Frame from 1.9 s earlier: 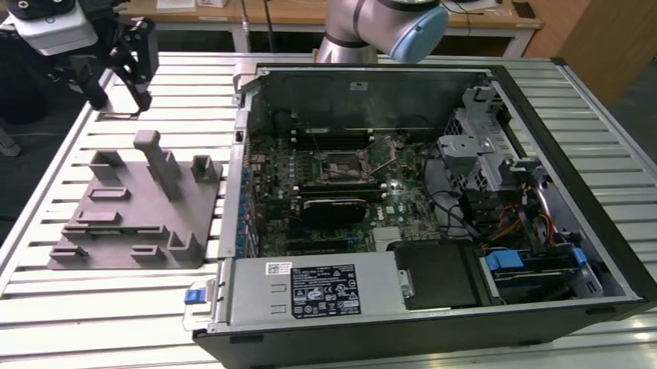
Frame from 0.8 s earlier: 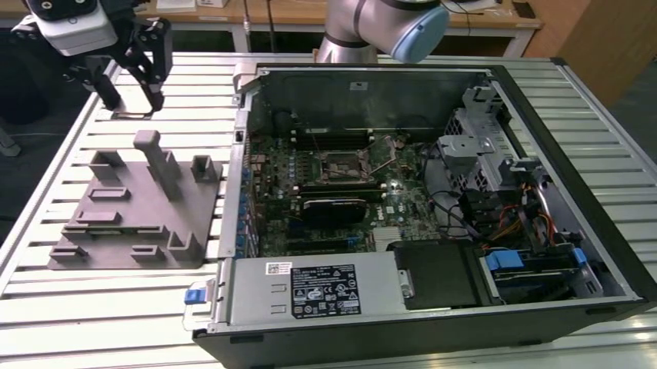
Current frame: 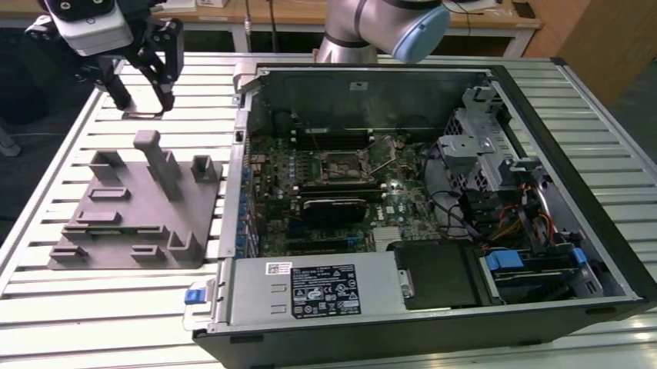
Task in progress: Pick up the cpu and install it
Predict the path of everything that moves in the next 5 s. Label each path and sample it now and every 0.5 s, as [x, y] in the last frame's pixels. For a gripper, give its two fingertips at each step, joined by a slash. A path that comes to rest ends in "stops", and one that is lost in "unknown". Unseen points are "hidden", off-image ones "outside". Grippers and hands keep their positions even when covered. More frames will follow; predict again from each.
square silver CPU: [145, 101] [151, 101] [158, 101] [165, 101] [172, 101] [179, 101] [186, 101] [195, 101] [204, 101] [212, 101] [220, 101]
gripper: [173, 116]/[136, 115] [179, 116]/[143, 115] [186, 116]/[149, 115] [192, 116]/[156, 115] [198, 116]/[162, 115] [205, 116]/[168, 115] [212, 115]/[176, 115] [220, 115]/[184, 115] [229, 115]/[193, 115] [237, 115]/[201, 115] [244, 115]/[208, 115]

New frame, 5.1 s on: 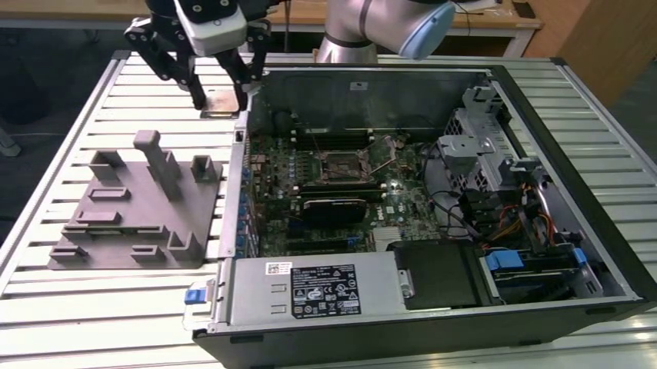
square silver CPU: [221, 101] [228, 101] [236, 101] [244, 101] [252, 101] [261, 101] [272, 101] [285, 101] [298, 101] [312, 101] [326, 101]
gripper: [245, 115]/[209, 115] [252, 115]/[216, 115] [260, 115]/[224, 115] [267, 115]/[232, 115] [275, 115]/[239, 114] [283, 115]/[248, 114] [293, 115]/[258, 114] [303, 115]/[268, 114] [315, 115]/[280, 114] [328, 115]/[293, 114] [343, 114]/[308, 114]

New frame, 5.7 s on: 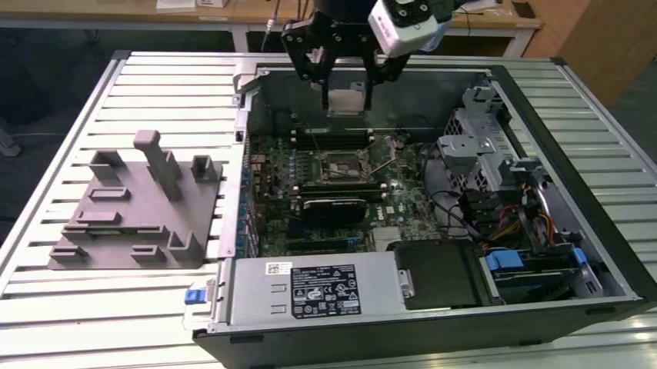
square silver CPU: [346, 101] [360, 102] [373, 103] [384, 106] [390, 110] [391, 115] [387, 121] [383, 126] [377, 131] [374, 135] [371, 139]
gripper: [363, 114]/[328, 114] [377, 115]/[343, 114] [390, 116]/[356, 115] [400, 118]/[366, 117] [406, 122]/[373, 122] [405, 127]/[373, 127] [402, 132]/[370, 131] [396, 136]/[365, 136] [391, 141]/[360, 140] [387, 145]/[356, 144] [385, 149]/[354, 148]

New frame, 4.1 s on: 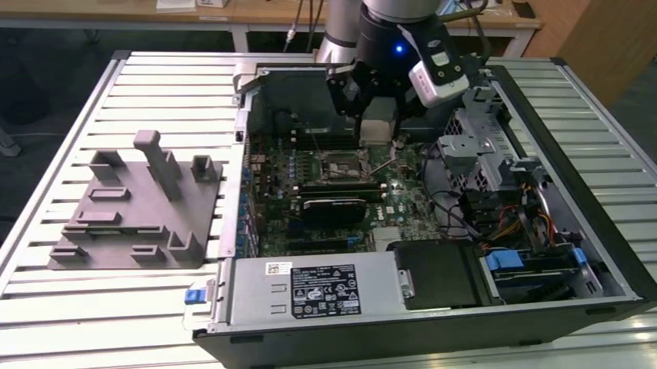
square silver CPU: [376, 132] [373, 136] [371, 139] [368, 143] [365, 145] [361, 147] [356, 149] stops
gripper: [390, 142]/[359, 141] [386, 146]/[356, 145] [384, 150]/[354, 149] [382, 153]/[352, 153] [378, 156]/[349, 156] [373, 158]/[345, 157] [370, 158]/[342, 157] [368, 156]/[340, 155] stops

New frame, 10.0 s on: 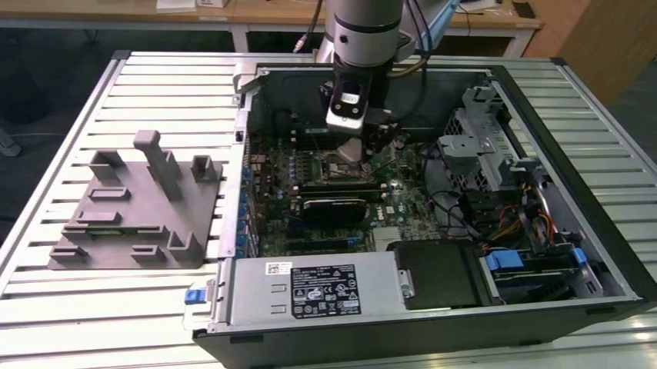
gripper: [363, 165]/[344, 151] [362, 166]/[345, 151] [362, 167]/[346, 151] [361, 168]/[346, 151] [359, 169]/[347, 151] [358, 170]/[348, 152] [357, 171]/[349, 152] [355, 172]/[350, 153] stops

